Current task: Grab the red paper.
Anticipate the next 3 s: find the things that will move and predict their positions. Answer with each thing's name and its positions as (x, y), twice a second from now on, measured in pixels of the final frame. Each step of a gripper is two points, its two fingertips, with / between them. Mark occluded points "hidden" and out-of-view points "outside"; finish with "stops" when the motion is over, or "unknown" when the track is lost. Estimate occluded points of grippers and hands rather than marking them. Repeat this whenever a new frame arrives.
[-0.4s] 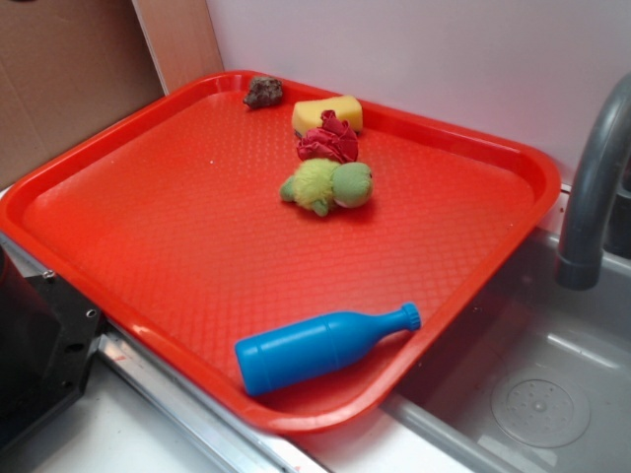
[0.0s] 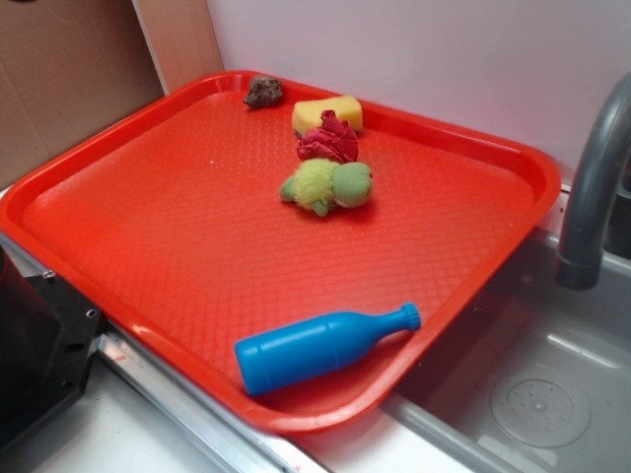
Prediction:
crumpled red paper: (328, 142) (328, 142) (328, 142) (328, 142) (326, 154) (324, 169) (322, 178)
green plush turtle: (328, 185) (328, 185) (328, 185) (328, 185) (323, 196) (316, 210) (313, 218)
robot's right gripper: outside (178, 49)/(255, 55) (265, 84)/(339, 87) (266, 85)/(341, 89) (312, 130)/(378, 135) (319, 165)/(384, 173) (324, 167)/(369, 174)

